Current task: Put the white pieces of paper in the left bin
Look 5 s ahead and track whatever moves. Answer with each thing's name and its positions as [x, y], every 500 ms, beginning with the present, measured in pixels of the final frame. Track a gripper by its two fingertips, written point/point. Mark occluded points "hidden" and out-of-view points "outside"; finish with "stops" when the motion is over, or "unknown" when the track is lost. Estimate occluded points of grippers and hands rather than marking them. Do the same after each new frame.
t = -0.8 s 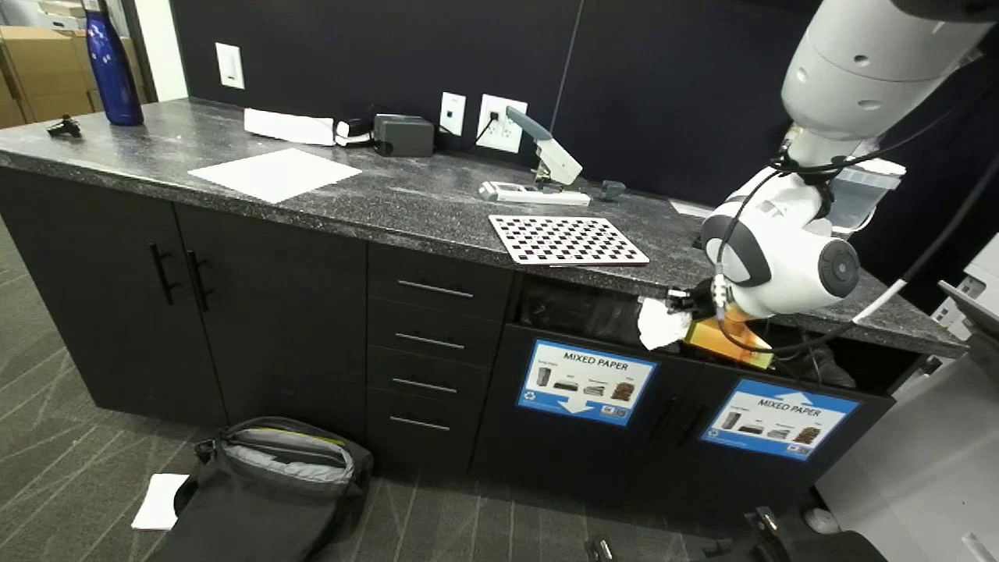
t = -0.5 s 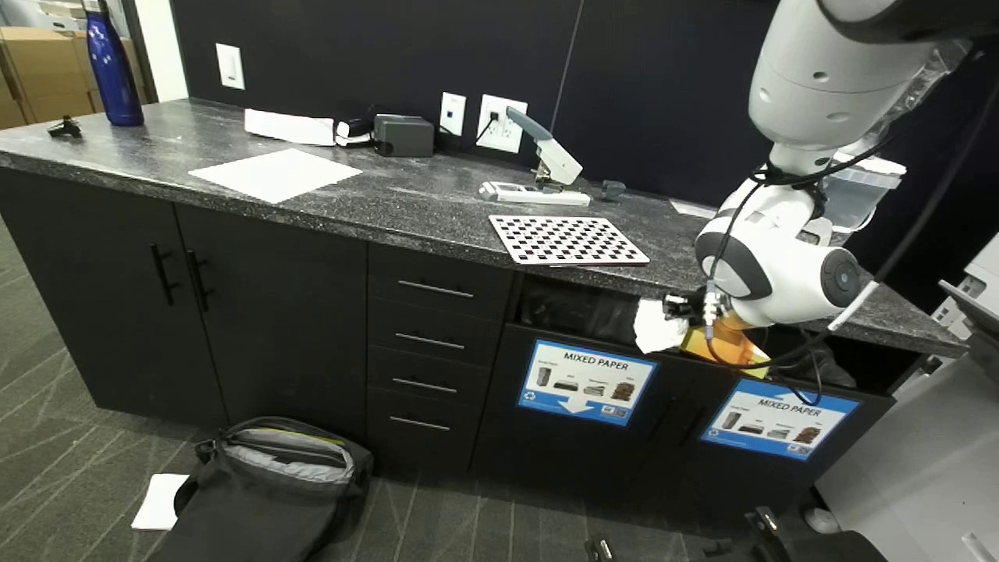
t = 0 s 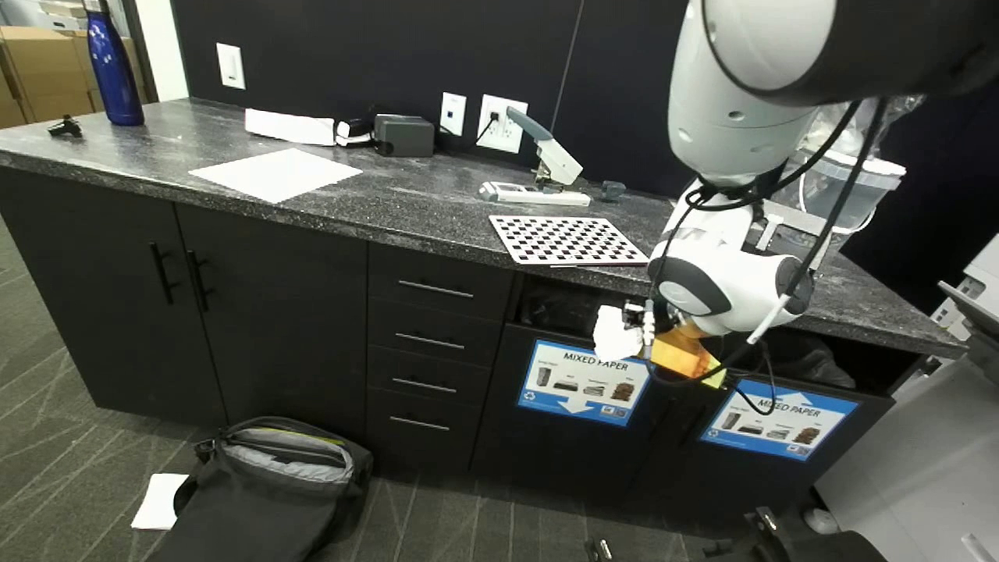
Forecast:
crumpled white paper: [618, 333] [592, 319] [589, 318] [589, 318] [575, 324] hidden hidden hidden hidden hidden hidden
gripper: [629, 328]/[626, 327] [604, 314]/[601, 312] [604, 307]/[601, 306] [598, 309]/[595, 308] [586, 322]/[583, 321] [565, 325]/[562, 325] [562, 323]/[546, 320] [573, 300]/[537, 295] [581, 294]/[542, 291] [601, 329]/[563, 326] [601, 325]/[569, 321]

